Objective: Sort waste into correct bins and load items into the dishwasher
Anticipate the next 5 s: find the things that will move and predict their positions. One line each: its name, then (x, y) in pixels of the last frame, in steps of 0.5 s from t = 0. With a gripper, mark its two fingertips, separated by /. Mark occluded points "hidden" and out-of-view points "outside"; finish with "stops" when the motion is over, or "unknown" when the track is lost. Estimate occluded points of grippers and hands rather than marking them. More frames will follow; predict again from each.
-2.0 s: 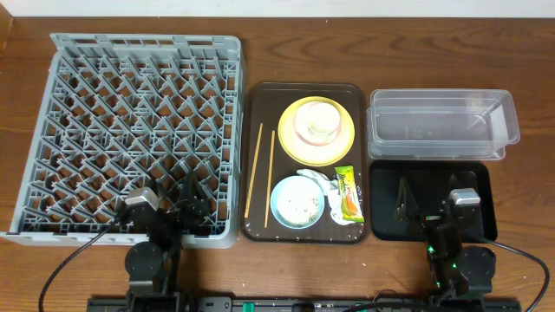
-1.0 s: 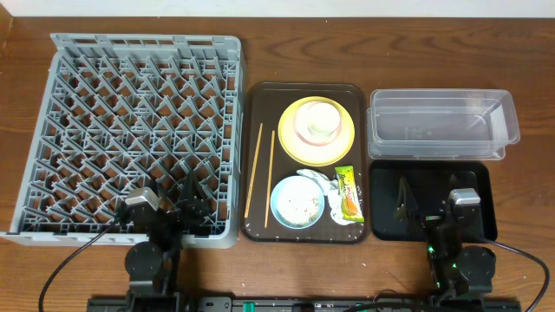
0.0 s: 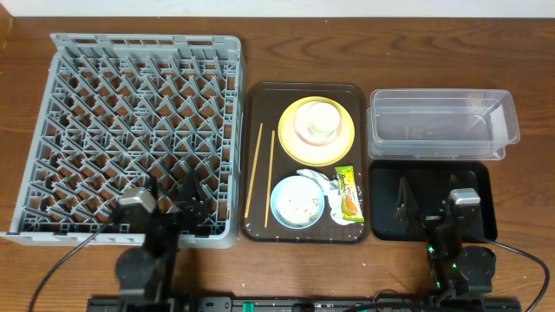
blue bowl with food scraps: (297, 202) (297, 202) (297, 202) hidden hidden hidden (297, 206) (298, 206) (299, 206) (301, 206) (312, 207)
robot's left gripper: (152, 174)/(192, 170) (153, 167)/(200, 161) (203, 172)/(225, 163) (254, 207)/(256, 206) (294, 222)/(312, 223) (284, 221)/(304, 222) (286, 209)/(306, 210) (248, 188)/(260, 187) (254, 196)/(256, 195) (270, 201)/(272, 201) (268, 190)/(285, 192)

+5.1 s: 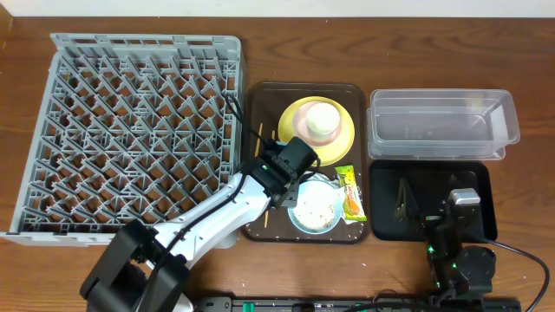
wooden chopstick: (270, 179) (270, 179) (269, 179) (269, 179) hidden hidden hidden hidden (225, 160) stops
robot's left gripper: (268, 186)/(284, 189) (268, 169)/(276, 171) (271, 174)/(278, 175) (272, 171)/(274, 171) (231, 136)/(233, 136) (207, 141)/(225, 144) (237, 145)/(242, 146) (250, 162)/(260, 165) (253, 167)/(264, 170) (263, 164)/(274, 168) (256, 169)/(267, 173)

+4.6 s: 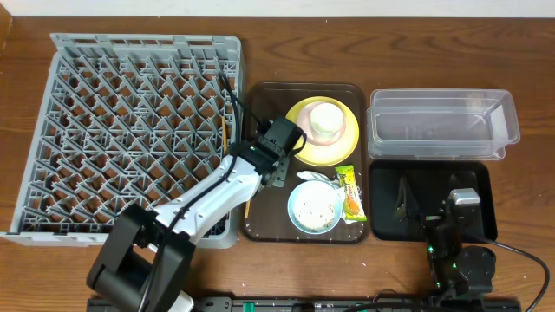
robot's left gripper: (259, 162)/(270, 165) (256, 168)/(267, 171) (267, 171)/(277, 174) (256, 168)/(265, 170) (255, 171)/(264, 172) (253, 166)/(262, 167) (247, 166)/(257, 167) (248, 166)/(255, 166) (251, 161)/(252, 161) (253, 176)/(254, 176) (246, 175)/(247, 175)

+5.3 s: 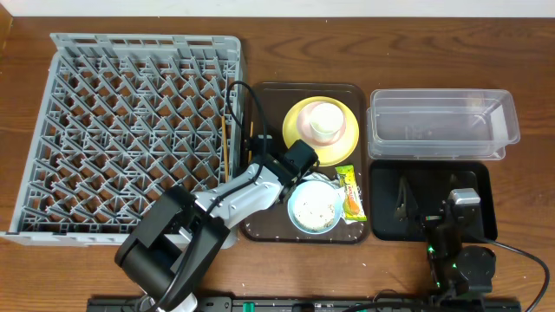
wooden chopstick: (249, 170) (249, 170) (259, 168) (265, 171) (268, 171) (267, 172) (244, 140) (217, 147) (220, 162) stops
robot's left gripper: (248, 175)/(249, 175) (247, 176)/(249, 176) (261, 175)/(262, 176) (265, 171)/(276, 172) (265, 172)/(276, 172) (268, 175)/(269, 175) (240, 139)/(242, 139) (209, 145)/(217, 146) (183, 140)/(216, 139) (164, 139)/(207, 134) (164, 140)/(208, 134)
robot's right gripper: (403, 178)/(448, 176) (403, 178)/(448, 176) (403, 178)/(448, 176) (403, 178)/(448, 176) (403, 178)/(448, 176) (403, 178)/(448, 176) (403, 178)/(448, 176) (403, 178)/(447, 176) (403, 178)/(447, 176) (399, 177)/(438, 174) (405, 189)/(447, 188)

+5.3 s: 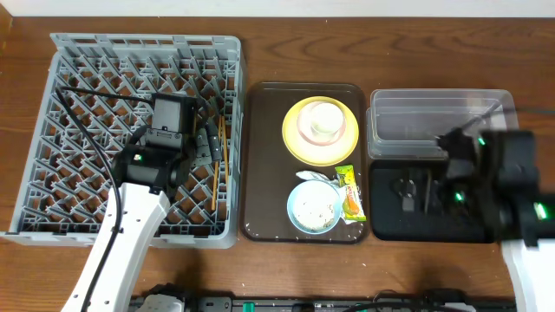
blue bowl with food scraps: (314, 207) (314, 207) (314, 207) (314, 207) (297, 209) stops
robot's right gripper: (392, 185)/(436, 188) (368, 197)/(372, 197) (342, 207)/(342, 207) (344, 201)/(344, 201) (333, 204)/(333, 204) (322, 202)/(323, 201) (347, 218)/(357, 216) (344, 217)/(355, 214) (344, 217)/(353, 215) (348, 199)/(348, 199) (352, 201)/(370, 197)

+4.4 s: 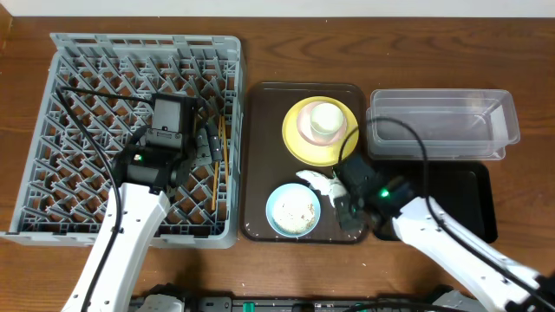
yellow-green snack wrapper: hidden hidden (349, 192) (349, 192) (349, 192) (351, 163) (422, 107) (424, 120) (415, 127) stops
robot's right gripper: (351, 213)/(351, 213) (348, 198)/(365, 194) (348, 185)/(361, 181) (352, 184)/(362, 180) (350, 189)/(357, 187) (355, 159)/(355, 159) (434, 108)/(434, 108) (433, 107)/(448, 125) (395, 122)/(416, 127) (328, 174)/(355, 167) (321, 196)/(348, 187)

